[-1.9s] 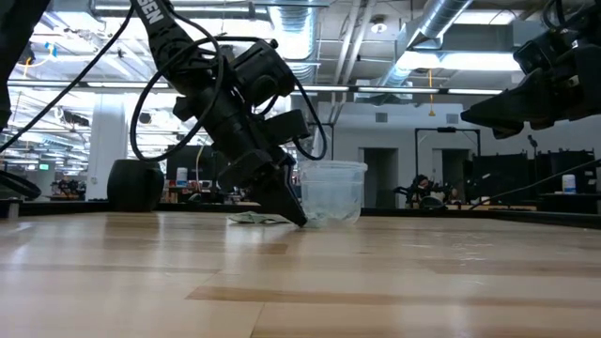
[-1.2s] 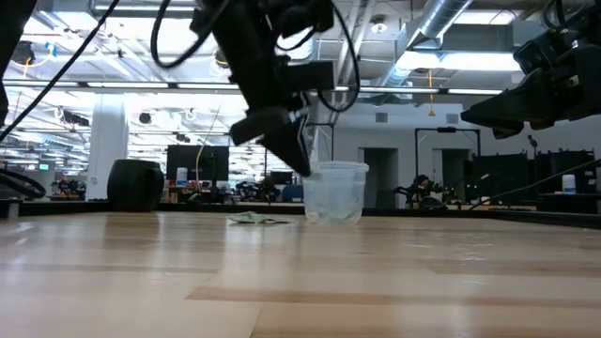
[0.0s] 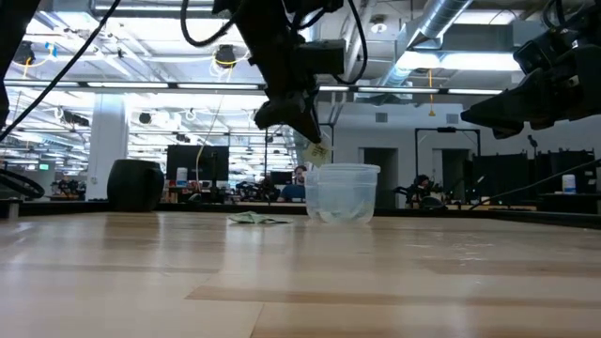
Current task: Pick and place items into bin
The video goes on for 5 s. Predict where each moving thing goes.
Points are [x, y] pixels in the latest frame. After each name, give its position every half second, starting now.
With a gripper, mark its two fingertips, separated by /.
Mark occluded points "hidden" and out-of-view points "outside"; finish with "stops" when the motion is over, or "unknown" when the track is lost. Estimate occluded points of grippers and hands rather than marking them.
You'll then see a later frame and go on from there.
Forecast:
pale green paper packet: [317, 153] [345, 126] [350, 190] [350, 207] stops
pale green paper packet: [248, 217] [248, 217] [248, 217] [248, 217] [248, 217] [248, 217] [248, 217] [250, 216] [259, 193] [280, 139] [314, 81]
robot's left gripper: [318, 138]/[318, 139] [349, 102]/[349, 103] [333, 121]/[333, 123] [266, 181]/[263, 183] [258, 201]/[257, 205] [259, 200]/[259, 204] [248, 206]/[247, 210] [236, 221]/[236, 226] [235, 214]/[235, 215] [254, 154]/[254, 154] [311, 72]/[311, 72]

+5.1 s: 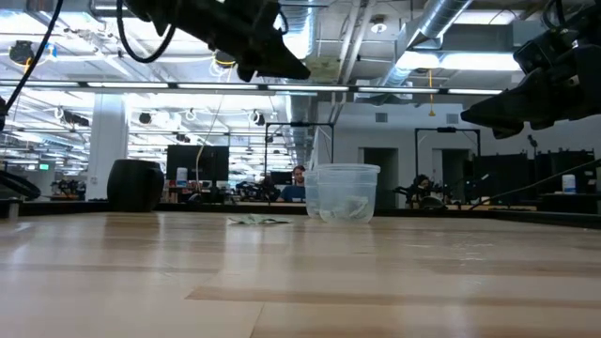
pale green paper packet: [322, 69] [338, 100] [337, 110] [341, 117] [341, 154] [340, 199] [340, 208] stops
pale green paper packet: [245, 220] [245, 220] [245, 220] [245, 220] [245, 220] [245, 220] [245, 220] [248, 219] [254, 214] [252, 186] [309, 91]
pale green paper packet: [275, 221] [275, 221] [275, 221] [275, 221] [275, 221] [275, 221] [275, 221] [279, 220] [293, 220] stops
robot's left gripper: [310, 75]/[310, 75] [327, 106]/[327, 106] [324, 118]/[324, 118] [328, 119]/[328, 119] [325, 120]/[329, 117] [255, 138]/[256, 138] [234, 209]/[235, 212] [238, 219]/[239, 222] [237, 227]/[239, 229] [245, 190]/[245, 190] [324, 60]/[324, 60]

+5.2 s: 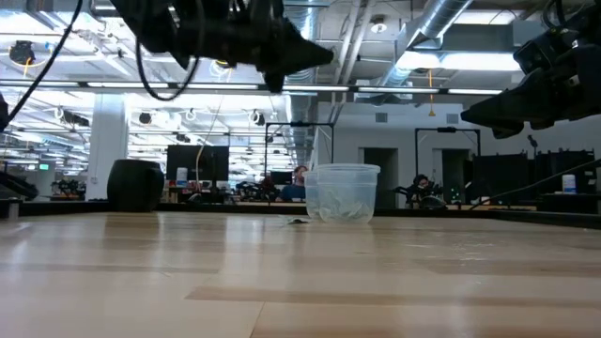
pale green paper packet: [332, 53] [335, 85] [338, 117] [347, 188] [347, 222] stops
robot's left gripper: [333, 59]/[333, 59] [338, 104]/[338, 104] [342, 126]/[342, 126] [341, 128]/[342, 123] [337, 126]/[339, 122] [308, 179]/[308, 176] [318, 166]/[315, 166] [343, 103]/[339, 105] [362, 143]/[356, 144] [377, 177]/[368, 181] [367, 178]/[365, 179]

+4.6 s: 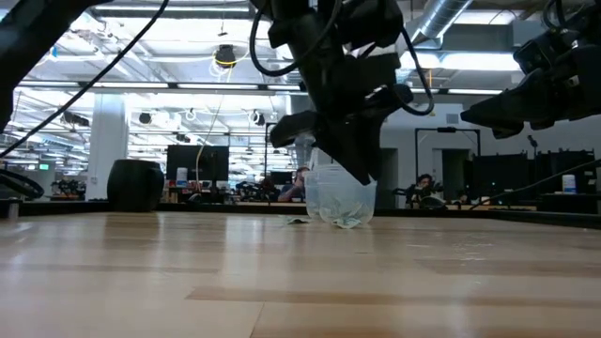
pale green paper packet: [347, 223] [347, 223] [347, 223] [348, 223] [348, 223] [349, 223] [350, 221] [352, 216] [353, 204] [368, 143] [352, 140]
robot's left gripper: [377, 177]/[368, 181] [366, 179]/[365, 179] [368, 196]/[353, 202] [356, 219]/[335, 225] [358, 219]/[337, 225] [358, 223]/[337, 229] [353, 233]/[337, 237] [346, 230]/[346, 230] [347, 206]/[347, 206] [366, 143]/[366, 143] [351, 142]/[351, 142]

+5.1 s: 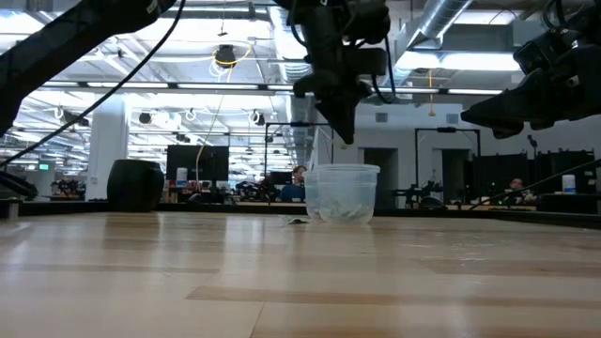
pale green paper packet: [347, 143] [346, 165] [346, 186] [346, 204] stops
robot's left gripper: [350, 143]/[350, 143] [342, 149]/[340, 149] [318, 104]/[316, 99] [281, 46]/[280, 45] [277, 68]/[277, 67] [305, 124]/[305, 124] [299, 150]/[300, 149] [294, 166]/[296, 164] [284, 193]/[289, 192] [278, 200]/[284, 201] [290, 224]/[296, 228]

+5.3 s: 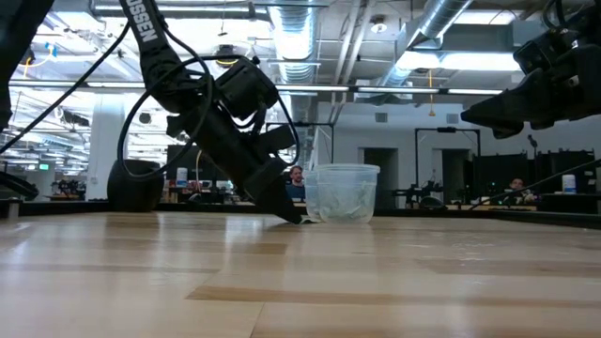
pale green paper packet: [303, 219] [301, 218] [289, 206] [286, 177] [318, 146] [337, 145] [338, 191] [338, 200] stops
robot's left gripper: [285, 229]/[290, 233] [283, 235]/[284, 235] [272, 229]/[272, 229] [271, 172]/[271, 172] [331, 107]/[331, 107] [333, 132]/[334, 131] [331, 131]/[335, 130] [278, 1]/outside [198, 49]/[196, 44] [180, 115]/[180, 113] [175, 120]/[173, 119]

